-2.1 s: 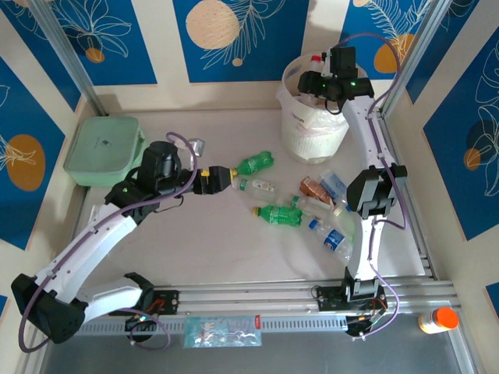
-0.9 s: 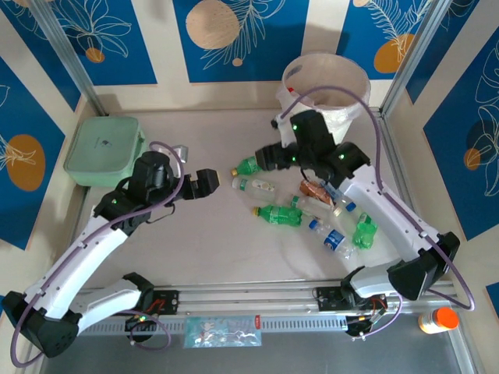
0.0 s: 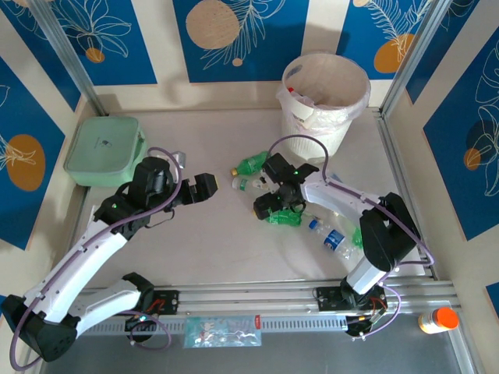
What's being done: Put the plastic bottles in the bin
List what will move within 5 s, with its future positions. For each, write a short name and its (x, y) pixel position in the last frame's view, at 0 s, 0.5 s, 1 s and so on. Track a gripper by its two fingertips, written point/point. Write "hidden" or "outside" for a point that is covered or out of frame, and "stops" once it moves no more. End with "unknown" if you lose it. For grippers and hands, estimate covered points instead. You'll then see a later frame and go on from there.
green bottle with yellow cap: (279, 215) (279, 218) (274, 222) (271, 214) (271, 201) (283, 164) (293, 125) (312, 72) (324, 54) (318, 82) (313, 90)
robot's left gripper: (190, 187)/(214, 182) (191, 188)/(215, 182) (193, 189)/(217, 183) (190, 190)/(214, 185) (194, 179)/(218, 177) (194, 171)/(218, 170) (191, 167)/(215, 163) (194, 168)/(215, 161) stops
robot's right gripper: (264, 212)/(288, 201) (262, 220)/(285, 208) (265, 226)/(281, 217) (266, 226)/(278, 219) (263, 202)/(276, 197) (278, 164)/(290, 161) (284, 123)/(295, 122) (311, 64)/(320, 69) (319, 50)/(328, 56) (310, 81)/(322, 89) (309, 82)/(325, 92)

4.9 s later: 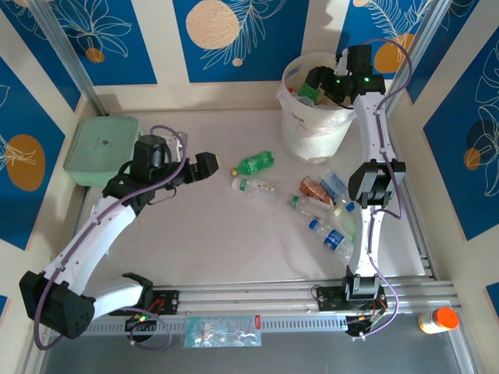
green bottle with yellow cap: (312, 88) (320, 96) (323, 101) (325, 106) stops
clear bottle with green label and white cap: (257, 189) (257, 189) (257, 189) (257, 189) (257, 189) (256, 189) (255, 191) (255, 195) (252, 194) (263, 170) (296, 131)
robot's left gripper: (196, 169)/(217, 162) (194, 170)/(216, 163) (197, 184)/(219, 180) (191, 198)/(212, 188) (184, 200)/(203, 185) (180, 199)/(198, 183) (184, 198)/(201, 182) (184, 197)/(201, 182) (182, 195)/(200, 181) (184, 179)/(206, 172) (213, 165)/(241, 174)
robot's right gripper: (309, 82)/(324, 91) (305, 74)/(323, 81) (281, 122)/(299, 120) (264, 172)/(281, 163) (256, 183)/(273, 172) (250, 187)/(271, 173) (252, 195)/(269, 183) (253, 201)/(263, 192) (252, 203)/(262, 193) (251, 191)/(261, 181) (292, 141)/(305, 139)

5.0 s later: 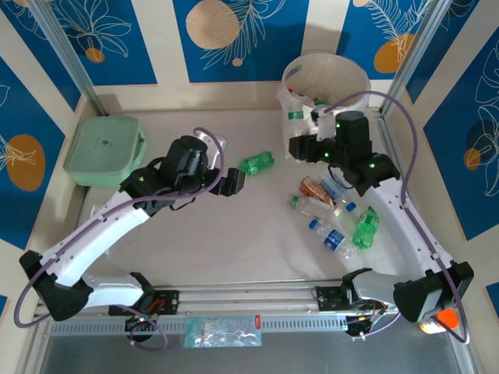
clear bottle with green label and white cap: (296, 131) (305, 113) (314, 96) (319, 88) (319, 93) stops
robot's left gripper: (213, 165)/(241, 174) (218, 163)/(245, 171) (215, 162)/(242, 172) (211, 163)/(238, 173) (220, 157)/(246, 168) (239, 148)/(261, 160) (247, 154)/(265, 165) (250, 163)/(258, 168) (246, 163)/(256, 169) (253, 152)/(262, 155) (261, 158)/(268, 160)
robot's right gripper: (291, 142)/(304, 140) (317, 73)/(330, 76) (319, 79)/(332, 83) (314, 82)/(334, 89) (301, 88)/(323, 92) (283, 155)/(303, 153) (289, 178)/(308, 175) (291, 181)/(309, 178) (298, 178)/(315, 178) (291, 166)/(305, 170) (276, 140)/(291, 145)

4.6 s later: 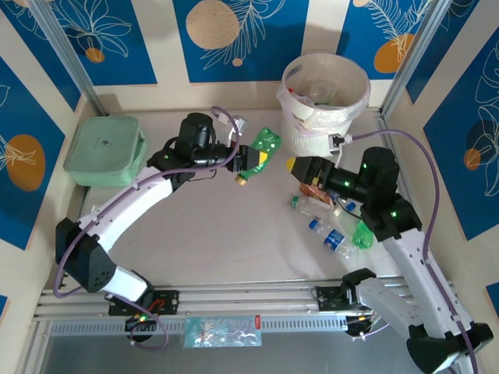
green bottle with yellow cap: (260, 156) (262, 159) (264, 162) (266, 163) (286, 143) (312, 93) (324, 81) (317, 95) stops
robot's left gripper: (255, 154)/(263, 157) (261, 157)/(267, 159) (263, 159)/(269, 161) (264, 160)/(271, 163) (247, 152)/(264, 159) (217, 143)/(241, 154) (214, 150)/(238, 161) (216, 152)/(240, 164) (221, 163)/(244, 174) (225, 173)/(248, 181) (213, 178)/(236, 181)
robot's right gripper: (288, 162)/(301, 166) (275, 138)/(291, 144) (263, 134)/(274, 138) (266, 134)/(274, 137) (287, 122)/(295, 126) (336, 45)/(348, 53) (335, 58)/(350, 65) (312, 77)/(332, 84) (315, 74)/(340, 81) (306, 132)/(331, 135) (326, 200)/(347, 215)

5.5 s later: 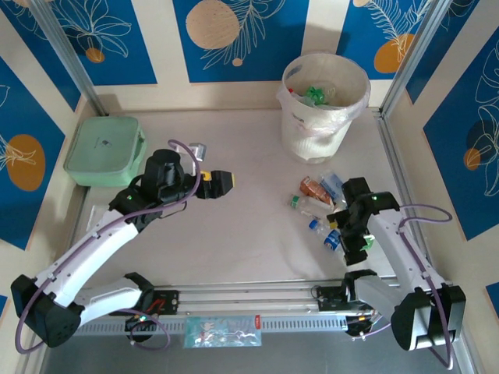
clear bottle with dark blue label and blue cap: (333, 239) (333, 238) (331, 235) (332, 223) (336, 202) (340, 181) (352, 124) (362, 64) (346, 84) (342, 93) (343, 100)
robot's right gripper: (335, 230)/(347, 258) (335, 228)/(338, 256) (336, 226)/(337, 247) (338, 225)/(339, 239) (338, 222)/(340, 237) (346, 188)/(351, 203) (358, 113)/(364, 128) (374, 44)/(382, 58) (349, 64)/(363, 72) (337, 70)/(361, 80) (350, 55)/(374, 68)

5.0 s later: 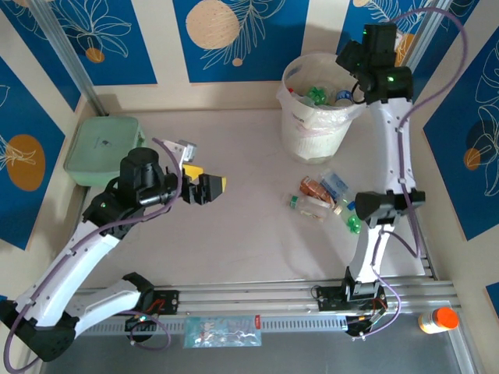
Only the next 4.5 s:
green bottle with yellow cap: (370, 219) (370, 219) (370, 219) (369, 218) (370, 216) (372, 212) (368, 189) (366, 149) (358, 91) (349, 81)
robot's left gripper: (203, 170)/(224, 179) (197, 181)/(219, 188) (197, 184)/(219, 190) (195, 184)/(217, 191) (195, 184)/(217, 191) (196, 184)/(218, 191) (195, 179)/(216, 187) (197, 175)/(219, 182) (201, 168)/(224, 174) (202, 163)/(225, 168)
robot's right gripper: (351, 55)/(375, 69) (372, 144)/(386, 162) (368, 194)/(382, 220) (366, 211)/(376, 230) (368, 214)/(374, 226) (372, 209)/(378, 221) (370, 184)/(377, 198) (370, 137)/(379, 151) (358, 75)/(367, 89) (346, 64)/(355, 75)

